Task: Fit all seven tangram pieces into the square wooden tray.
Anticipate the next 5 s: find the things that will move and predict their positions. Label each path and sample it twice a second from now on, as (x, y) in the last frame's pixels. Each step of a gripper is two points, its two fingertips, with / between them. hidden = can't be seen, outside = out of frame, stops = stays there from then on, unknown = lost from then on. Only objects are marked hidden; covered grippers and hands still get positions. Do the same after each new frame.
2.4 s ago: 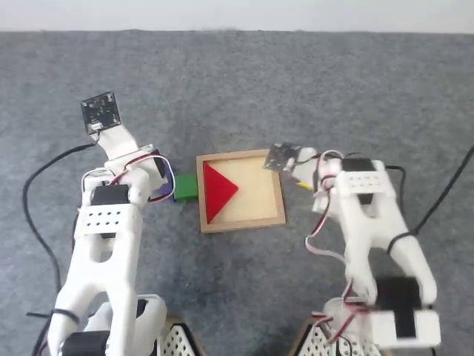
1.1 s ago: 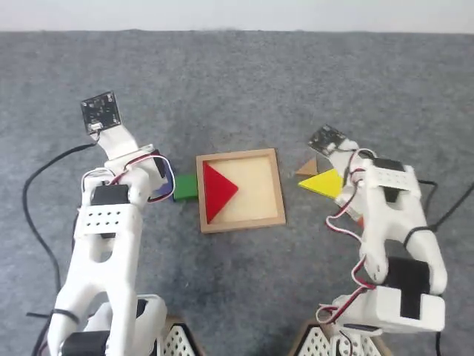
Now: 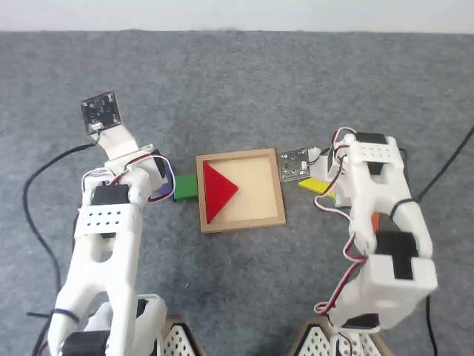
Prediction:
yellow large triangle: (327, 185) (330, 189) (330, 189) (327, 187) (324, 184) (299, 176) (270, 173) (241, 170) (238, 170) stops
right gripper: (338, 203)/(337, 171) (341, 211)/(334, 174) (341, 211)/(334, 174) (338, 206)/(332, 172) (332, 198)/(329, 170) (307, 189)/(304, 162) (278, 187)/(276, 160) (250, 184)/(247, 157) (247, 183)/(250, 154) (259, 170)/(267, 154) (260, 169)/(270, 155)

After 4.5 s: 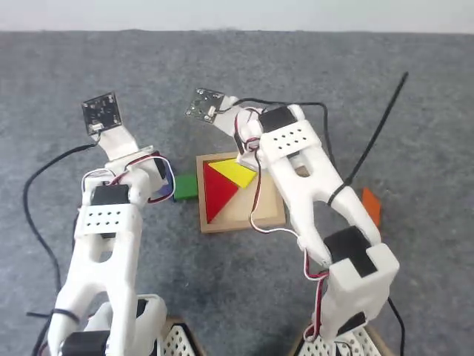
purple medium triangle: (163, 182) (163, 182) (163, 182) (163, 182) hidden (163, 182) (163, 185) (162, 195) (162, 200) stops
left gripper: (151, 178)/(160, 175) (151, 178)/(160, 175) (151, 178)/(160, 175) (150, 177)/(165, 171) (163, 178)/(187, 178) (171, 176)/(200, 180) (140, 177)/(171, 178) (142, 192)/(174, 196) (143, 202)/(178, 199) (145, 203)/(178, 197) (148, 204)/(178, 196)
right gripper: (259, 170)/(267, 154) (260, 169)/(270, 155) (274, 156)/(283, 146) (320, 196)/(328, 190) (365, 215)/(373, 214) (364, 222)/(373, 222) (361, 222)/(370, 222) stops

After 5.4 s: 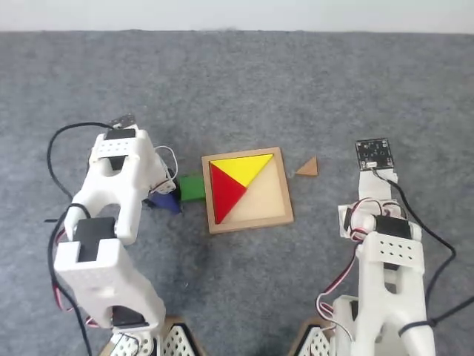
purple medium triangle: (164, 200) (164, 200) (164, 199) (163, 197) (164, 194) (222, 179) (264, 188) (278, 194) (272, 200) stops
left gripper: (150, 205)/(178, 195) (150, 204)/(178, 195) (150, 203)/(177, 194) (148, 200)/(175, 191) (152, 193)/(179, 188) (207, 172)/(226, 187) (258, 175)/(253, 195) (277, 180)/(267, 200) (276, 185)/(258, 214) (263, 187)/(257, 203) (249, 188)/(256, 193)
right gripper: (357, 222)/(366, 222) (357, 222)/(366, 222) (357, 223)/(366, 222) (356, 224)/(365, 223) (355, 225)/(364, 224) (355, 225)/(364, 224) (369, 225)/(378, 226) (386, 231)/(395, 234) (387, 233)/(396, 235) (379, 232)/(388, 233) (371, 231)/(380, 231)

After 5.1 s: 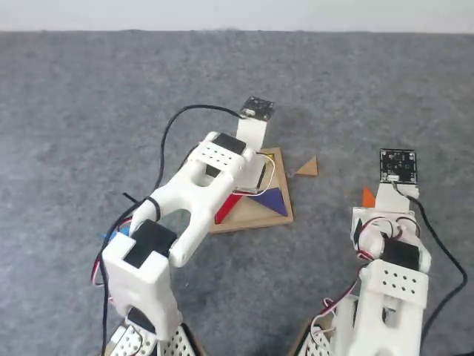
left gripper: (247, 188)/(256, 191) (253, 201)/(262, 202) (256, 197)/(265, 199) (263, 193)/(272, 195) (270, 191)/(279, 192) (278, 188)/(286, 188) (280, 196)/(288, 198) (262, 182)/(271, 181) (265, 177)/(274, 177) (275, 187)/(283, 187) (261, 192)/(269, 193)

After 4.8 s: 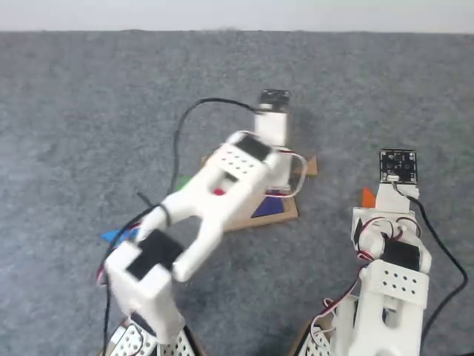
yellow large triangle: hidden hidden hidden hidden (244, 168) (244, 168) (244, 168) (244, 168) (244, 168) (238, 174) (236, 174)
purple medium triangle: (271, 205) (271, 205) (273, 205) (276, 205) (278, 205) (281, 205) (281, 205) (281, 205) (281, 205) (271, 213) (263, 217)
square wooden tray: (250, 188) (250, 188) (250, 188) (251, 189) (252, 190) (253, 191) (253, 191) (253, 191) (253, 191) (246, 197) (240, 197)
red large triangle: (227, 190) hidden hidden hidden (229, 194) (230, 195) (230, 195) (230, 195) (230, 195) (222, 200) (216, 198)
left gripper: (269, 185)/(277, 186) (249, 202)/(257, 203) (253, 206)/(262, 208) (258, 211)/(266, 213) (256, 213)/(264, 215) (200, 212)/(209, 213) (141, 228)/(150, 228) (132, 248)/(141, 248) (132, 254)/(141, 254) stops
right gripper: (370, 231)/(378, 231) (370, 231)/(378, 231) (370, 231)/(378, 231) (370, 231)/(378, 231) (366, 231)/(375, 231) (341, 230)/(350, 229) (307, 209)/(315, 205) (284, 177)/(292, 172) (277, 177)/(285, 173) (273, 179)/(281, 176) (270, 177)/(278, 177)

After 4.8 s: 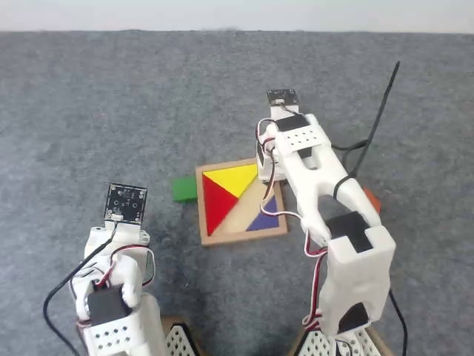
red large triangle: (217, 202) (215, 193) stops
brown small triangle: (310, 168) (310, 168) (310, 168) (310, 166) (310, 163) (307, 162) (307, 162) (307, 162) (307, 162) (311, 163) (321, 163)
right gripper: (270, 179)/(279, 178) (273, 173)/(283, 173) (295, 161)/(309, 165) (304, 164)/(322, 173) (304, 155)/(321, 170) (302, 150)/(320, 167) (302, 153)/(319, 169) (301, 155)/(318, 169) (300, 156)/(317, 168) (303, 157)/(321, 166) (312, 159)/(331, 161)

